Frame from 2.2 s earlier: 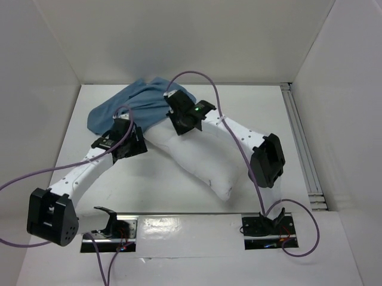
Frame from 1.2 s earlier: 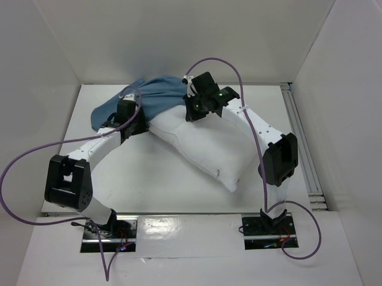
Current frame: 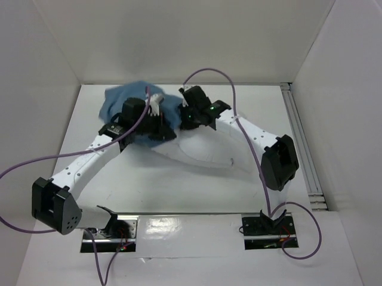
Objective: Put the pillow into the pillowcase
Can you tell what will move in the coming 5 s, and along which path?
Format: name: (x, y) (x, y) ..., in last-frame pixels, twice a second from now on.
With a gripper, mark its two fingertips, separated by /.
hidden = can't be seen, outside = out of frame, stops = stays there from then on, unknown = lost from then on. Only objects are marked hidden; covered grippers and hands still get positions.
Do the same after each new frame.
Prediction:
white pillow: (197, 138) (200, 111) (208, 130) (213, 153) (210, 153) (209, 151) (202, 139) (195, 130) (191, 136) (192, 135) (201, 130)
blue pillowcase: (140, 112) (143, 111) (147, 111) (148, 118) (148, 119) (148, 117) (154, 111) (158, 105) (155, 97) (159, 95) (156, 93)
robot's left gripper: (176, 135)/(176, 135) (181, 96)/(181, 96) (180, 161)/(180, 161) (170, 123)/(181, 123) (188, 102)/(202, 105) (191, 112)/(193, 113) (201, 112)/(201, 112) (208, 99)/(208, 99) (176, 99)/(191, 99) (129, 137)/(142, 134) (146, 136)/(161, 135)
robot's right gripper: (183, 126)/(183, 126) (196, 88)/(196, 88) (195, 132)/(195, 132) (179, 135)/(194, 135) (250, 122)/(267, 133) (249, 148)/(257, 157) (229, 144)/(229, 144) (212, 120)/(212, 120) (230, 110)/(249, 117) (167, 144)/(183, 137) (198, 121)/(198, 121)

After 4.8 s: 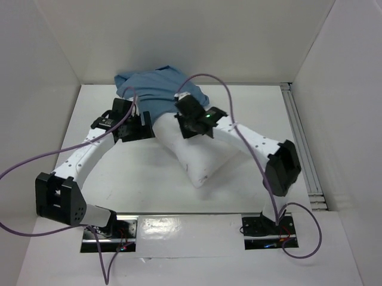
white pillow: (195, 135) (203, 129) (206, 129) (209, 123) (206, 123) (203, 136) (199, 137) (199, 133) (196, 135) (192, 136) (182, 125)
blue pillowcase: (159, 94) (157, 93) (158, 92) (160, 87) (149, 104) (136, 136) (133, 141) (140, 124) (138, 118) (138, 115) (136, 108)
robot's left gripper: (137, 138)/(154, 136) (153, 130)/(167, 130) (151, 121)/(161, 121) (159, 117)/(159, 117) (203, 97)/(203, 97) (191, 117)/(191, 117) (191, 94)/(200, 93) (157, 92)/(163, 92) (152, 116)/(164, 118) (155, 119)/(159, 119) (197, 103)/(197, 103)
robot's right gripper: (185, 133)/(185, 133) (197, 125)/(197, 125) (200, 125)/(200, 125) (200, 125)/(200, 125) (206, 102)/(206, 102) (209, 107)/(209, 107) (213, 112)/(219, 115) (251, 94)/(264, 102) (234, 132)/(249, 139) (227, 141)/(241, 148) (216, 111)/(216, 111)

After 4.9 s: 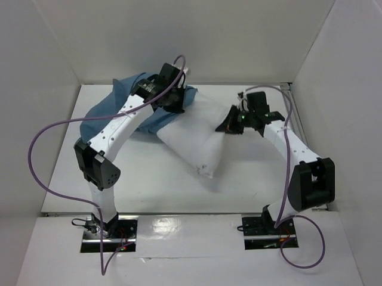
white pillow: (182, 124) (180, 128) (178, 131) (177, 135) (177, 135) (173, 131) (167, 133) (165, 135) (164, 135) (164, 134) (167, 144)
blue pillowcase: (136, 107) (136, 109) (137, 111) (137, 112) (137, 112) (138, 110) (122, 131) (119, 136) (119, 136) (119, 135) (119, 147)
robot's left gripper: (183, 111)/(183, 111) (207, 109)/(207, 109) (178, 113)/(195, 116) (145, 154)/(165, 156) (150, 150)/(163, 150) (161, 146)/(161, 146) (167, 150)/(167, 150) (160, 155)/(168, 156) (158, 154)/(160, 154) (168, 156)/(168, 156) (194, 127)/(194, 127)
robot's right gripper: (217, 130)/(217, 130) (219, 118)/(219, 118) (212, 128)/(229, 133) (206, 147)/(225, 149) (200, 161)/(219, 162) (197, 166)/(197, 166) (207, 143)/(207, 143) (207, 144)/(207, 144) (207, 145)/(207, 145) (205, 144)/(205, 144) (208, 137)/(208, 137)

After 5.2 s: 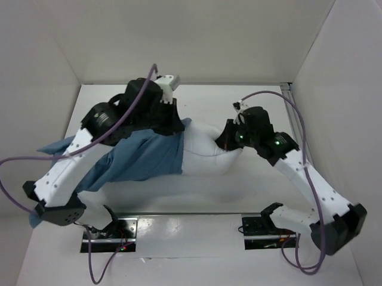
white pillow: (170, 151) (174, 153) (173, 141) (172, 141) (169, 141) (168, 136) (167, 134) (162, 141) (159, 140) (159, 139) (156, 137)
blue pillowcase: (116, 156) (132, 131) (153, 108) (148, 108) (147, 108) (142, 108) (132, 117) (118, 136) (112, 139) stops
robot's left gripper: (185, 127)/(185, 127) (185, 100)/(185, 100) (166, 93)/(180, 93) (148, 124)/(166, 129) (148, 126)/(152, 127) (170, 122)/(170, 122) (207, 99)/(207, 99) (190, 114)/(205, 116) (157, 166)/(174, 168) (148, 173)/(162, 171) (159, 166)/(159, 166)
robot's right gripper: (214, 144)/(214, 144) (213, 163)/(213, 163) (235, 123)/(249, 133) (210, 145)/(226, 151) (191, 160)/(204, 164) (200, 145)/(200, 145) (208, 133)/(208, 133) (206, 132)/(215, 137) (208, 142)/(225, 146) (202, 155)/(219, 157) (203, 158)/(203, 158)

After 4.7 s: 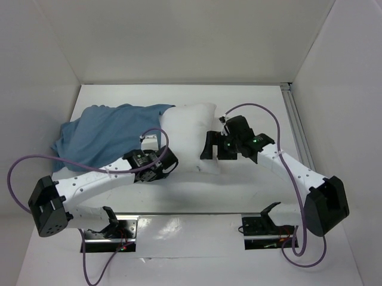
white pillow: (159, 139) (155, 137) (164, 157) (174, 153) (176, 146) (176, 145) (175, 143) (174, 141) (175, 145) (176, 146) (174, 138)
blue pillowcase: (112, 138) (114, 136) (121, 166) (136, 143) (138, 125) (138, 126) (138, 128) (138, 130) (144, 146) (148, 144) (147, 121)
robot's left gripper: (150, 173)/(156, 172) (173, 158)/(173, 158) (193, 117)/(193, 117) (187, 103)/(203, 104) (176, 118)/(194, 124) (171, 134)/(184, 139) (175, 132)/(175, 132) (218, 113)/(218, 113) (222, 113)/(222, 113) (221, 124)/(221, 124) (223, 121)/(223, 121)
robot's right gripper: (201, 157)/(217, 158) (202, 151)/(202, 151) (221, 145)/(221, 145) (218, 140)/(229, 142) (226, 129)/(241, 136) (207, 158)/(221, 163) (208, 158)/(208, 158) (203, 121)/(203, 121) (208, 132)/(208, 132) (205, 143)/(205, 143) (210, 154)/(210, 154)

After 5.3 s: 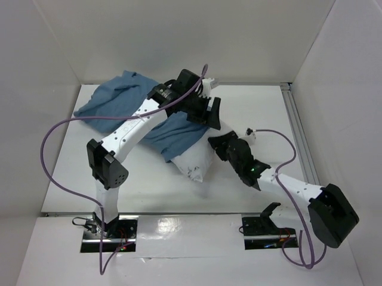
white pillow: (174, 130) (174, 129) (174, 129) (171, 126) (170, 127) (167, 122) (169, 119) (177, 122) (185, 126) (189, 126) (191, 123)
blue pillowcase: (143, 114) (145, 113) (145, 112) (143, 109) (142, 108) (142, 108) (147, 107) (156, 106) (166, 105) (170, 102) (170, 97)
robot's left gripper: (206, 125)/(220, 129) (161, 158)/(176, 162) (170, 158)/(184, 163) (165, 155)/(175, 158) (160, 150)/(172, 153) (166, 152)/(166, 152) (204, 95)/(204, 95) (202, 105)/(202, 105) (214, 84)/(214, 84) (222, 110)/(222, 110) (217, 124)/(227, 127)
robot's right gripper: (210, 138)/(214, 144) (212, 147)/(226, 156) (209, 156)/(224, 164) (196, 169)/(211, 171) (187, 171)/(201, 171) (191, 167)/(191, 167) (195, 98)/(195, 98) (197, 131)/(197, 131) (207, 135)/(207, 135) (223, 135)/(223, 135) (249, 126)/(260, 138)

